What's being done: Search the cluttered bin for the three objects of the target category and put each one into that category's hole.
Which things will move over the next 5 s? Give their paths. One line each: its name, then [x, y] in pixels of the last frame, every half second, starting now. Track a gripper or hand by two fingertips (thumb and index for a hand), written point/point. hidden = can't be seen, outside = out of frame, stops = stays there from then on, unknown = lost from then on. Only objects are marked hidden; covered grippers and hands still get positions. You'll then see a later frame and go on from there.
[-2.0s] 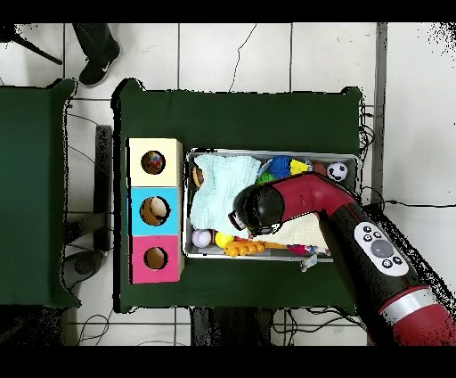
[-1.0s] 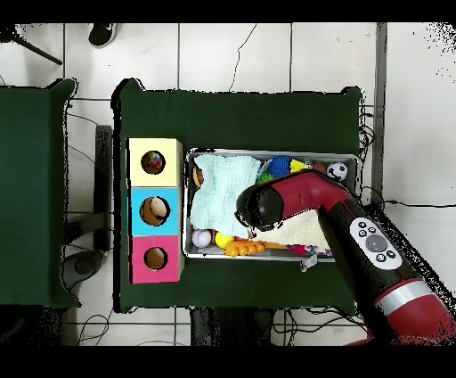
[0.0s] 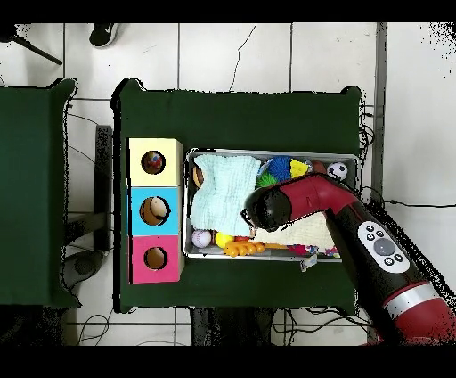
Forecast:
human hand: outside outside outside outside outside outside outside [1, 154]/[4, 159] [3, 176]/[20, 188] outside outside
gripper: [251, 213]/[260, 203] [253, 211]/[262, 202] [260, 207]/[268, 196] [263, 206]/[270, 194] [265, 206]/[272, 195] [266, 210]/[274, 199] [264, 209]/[271, 198] [257, 207]/[264, 196] [254, 204]/[261, 193] [246, 209]/[253, 198] [236, 207]/[243, 196]

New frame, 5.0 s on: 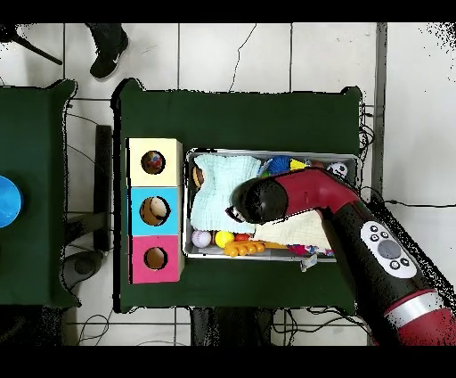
light blue cloth: [224, 193] [224, 193] [224, 193] [224, 193] [224, 193] [225, 193] [227, 195] [233, 198] [242, 201] [244, 203] [244, 204]
gripper: [236, 207]/[243, 196] [234, 207]/[241, 195] [237, 202]/[244, 191] [232, 198]/[239, 187] [228, 194]/[235, 182] [235, 190]/[235, 190] [238, 189]/[238, 189] [255, 196]/[255, 196] [279, 208]/[279, 208] [305, 218]/[305, 218] [293, 211]/[293, 211]

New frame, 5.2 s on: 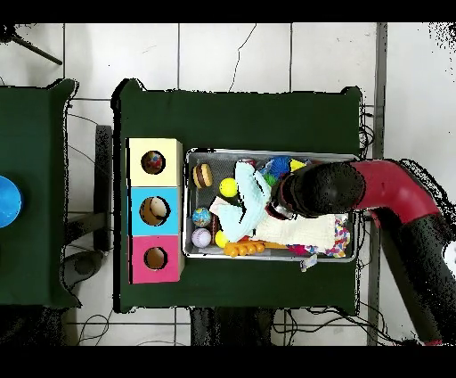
gripper: [273, 199]/[273, 199] [242, 191]/[242, 191] [247, 203]/[252, 189] [258, 205]/[263, 192] [252, 195]/[257, 182] [249, 191]/[251, 184] [251, 190]/[251, 190] [249, 196]/[255, 183] [247, 203]/[251, 190] [243, 208]/[246, 196] [243, 202]/[243, 202]

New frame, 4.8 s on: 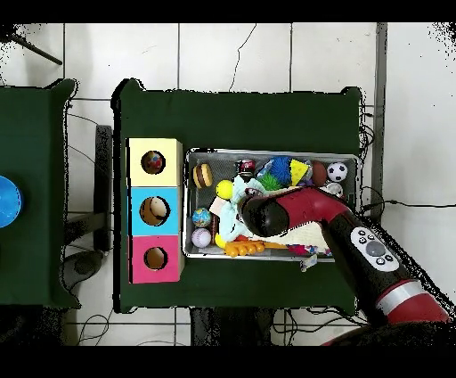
light blue cloth: [242, 210] [251, 212] [266, 216] [275, 218] [279, 219] [281, 218] [284, 215] [286, 214] [290, 212] [306, 208] [314, 202]
yellow ball: [225, 190] [225, 187] [227, 184] [226, 177] [226, 173] stops
gripper: [242, 203]/[242, 200] [248, 204]/[248, 204] [273, 215]/[273, 215] [285, 215]/[285, 215] [288, 218]/[288, 218] [294, 218]/[294, 218] [290, 207]/[290, 207] [290, 202]/[290, 202] [297, 204]/[297, 204] [323, 201]/[323, 201] [325, 190]/[325, 190]

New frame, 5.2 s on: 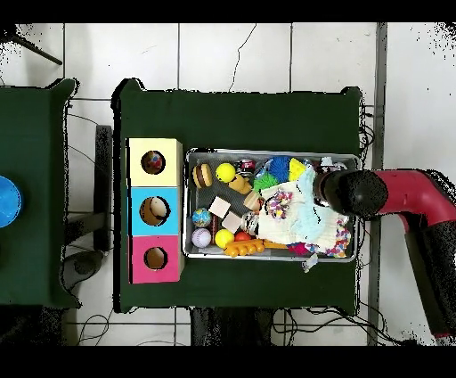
gripper: [315, 186]/[315, 180] [300, 188]/[301, 175] [303, 203]/[304, 189] [314, 211]/[315, 197] [308, 204]/[309, 189] [278, 216]/[278, 200] [279, 228]/[279, 213] [289, 232]/[289, 217] [266, 228]/[266, 213] [257, 226]/[257, 212] [257, 227]/[258, 213]

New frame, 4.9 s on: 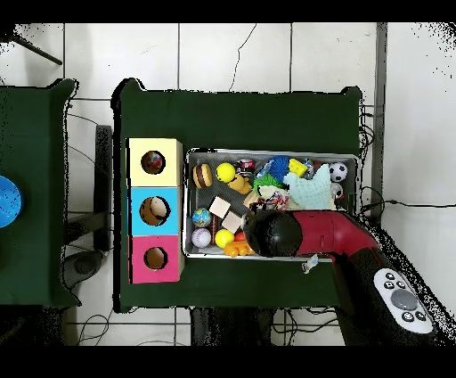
gripper: [257, 227]/[258, 213] [261, 226]/[262, 212] [266, 228]/[268, 213] [270, 215]/[271, 200] [274, 202]/[276, 187] [273, 199]/[276, 185] [274, 203]/[276, 189] [281, 204]/[284, 191] [285, 208]/[287, 196] [287, 202]/[287, 202] [283, 203]/[283, 203]

